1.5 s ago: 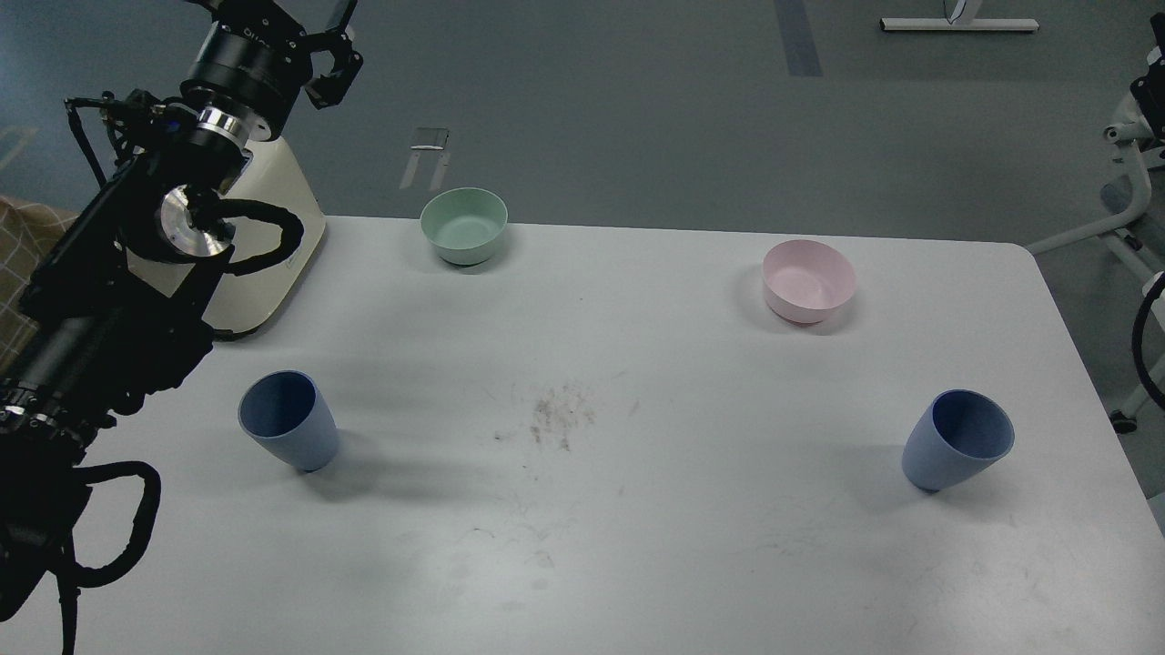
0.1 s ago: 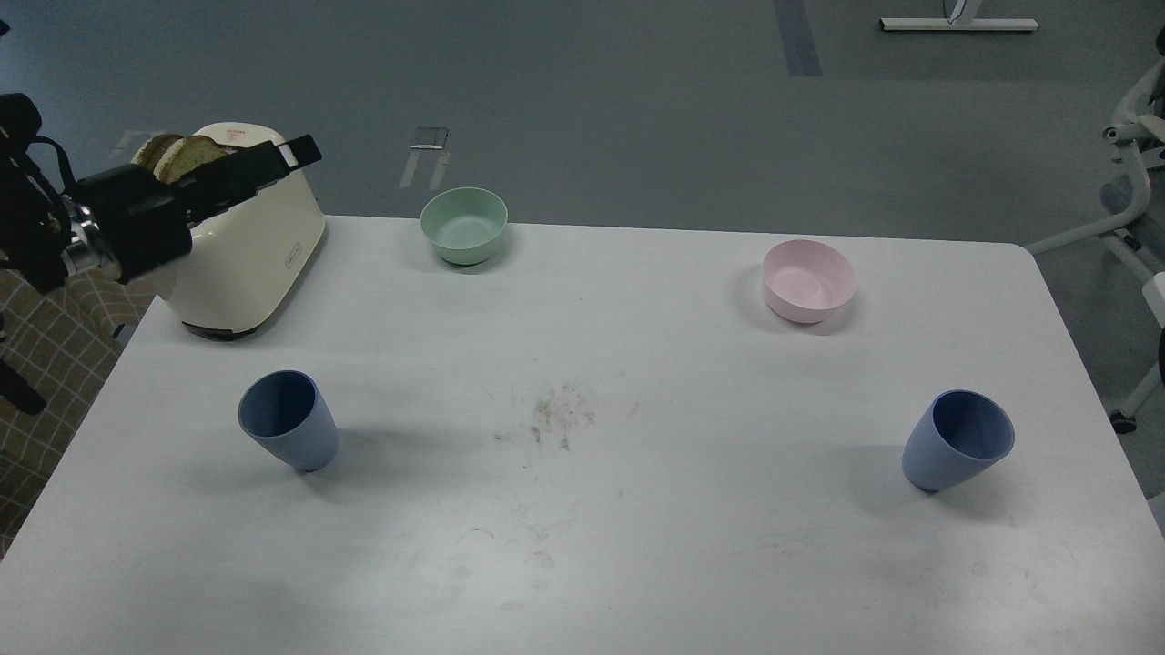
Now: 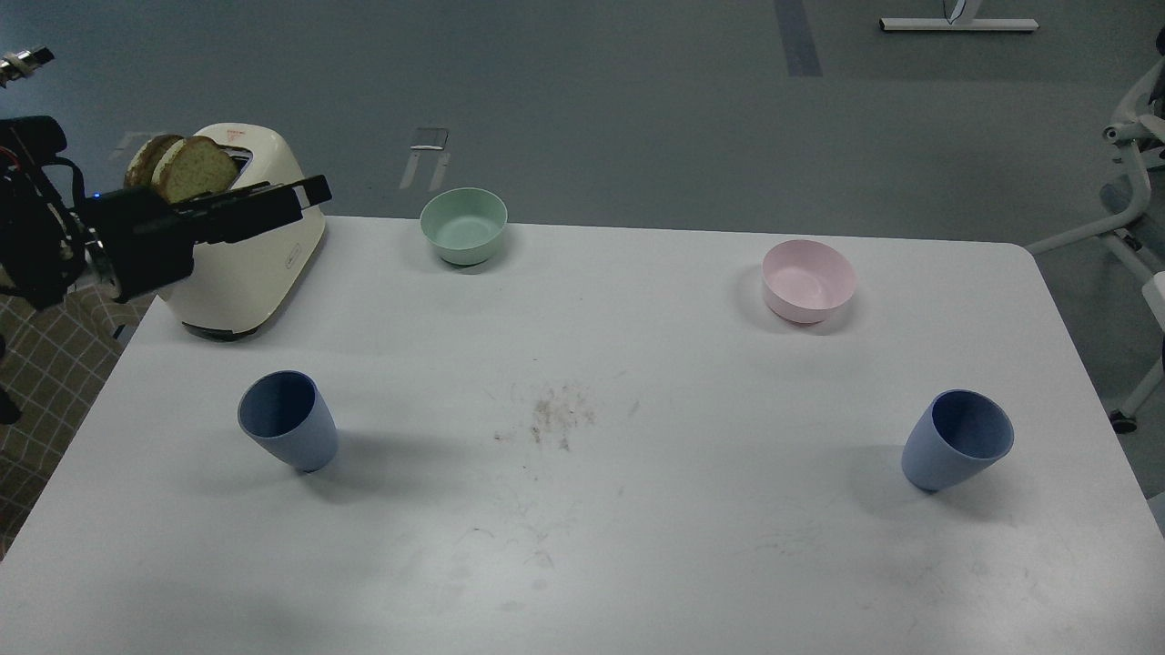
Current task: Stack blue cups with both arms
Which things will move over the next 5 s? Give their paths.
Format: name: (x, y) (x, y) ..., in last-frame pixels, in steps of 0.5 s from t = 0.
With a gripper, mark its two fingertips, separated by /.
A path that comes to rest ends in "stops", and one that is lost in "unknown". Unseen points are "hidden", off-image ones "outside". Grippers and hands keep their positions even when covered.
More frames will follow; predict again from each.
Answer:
blue cup: (289, 420) (289, 420) (289, 420) (309, 400) (360, 350) (421, 301) (523, 332) (587, 375) (617, 400) stops
robot's left gripper: (324, 183)/(276, 191) (333, 318)/(278, 288) (301, 373)/(249, 339) (283, 392)/(258, 378) (275, 391)/(275, 391) (390, 275)/(390, 275) (540, 311)/(540, 311) (593, 358)/(593, 358) (619, 386)/(596, 345) (631, 298)/(586, 256) outside

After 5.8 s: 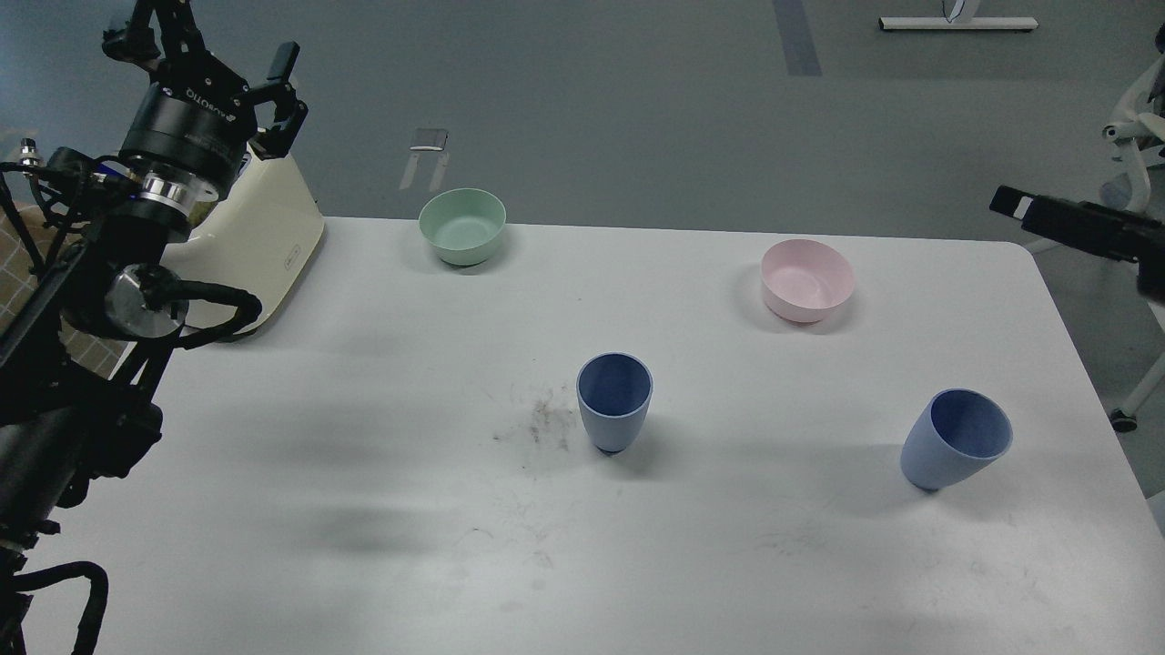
blue cup: (958, 440) (958, 440) (958, 440) (955, 440) (943, 431) (918, 283) (742, 244) (622, 294) (635, 346) (636, 353) (637, 360)
robot's left gripper: outside/(287, 42) outside/(311, 52) outside/(317, 48) outside/(324, 51) outside/(324, 53) outside/(333, 56) outside/(339, 54) outside/(361, 66) outside/(371, 69) stops
robot's right gripper: (990, 203)/(1042, 217) (953, 357)/(1012, 355) (949, 397)/(1004, 392) (948, 417)/(988, 413) (968, 412)/(968, 412) (987, 262)/(987, 262) (729, 147)/(729, 147) (624, 288)/(624, 288) (653, 314)/(653, 314) (665, 315)/(665, 315) (653, 332)/(653, 332)

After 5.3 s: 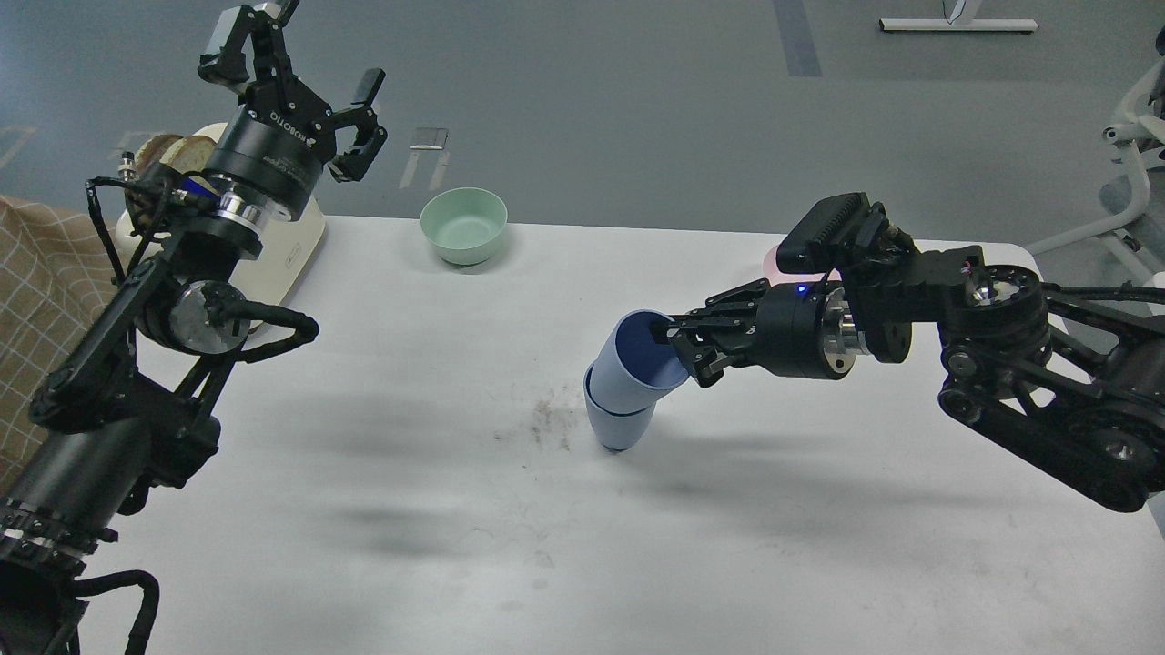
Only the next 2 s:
robot's right gripper: (652, 332)/(652, 332) (647, 342)/(655, 335) (642, 352)/(663, 332) (631, 190)/(691, 157) outside

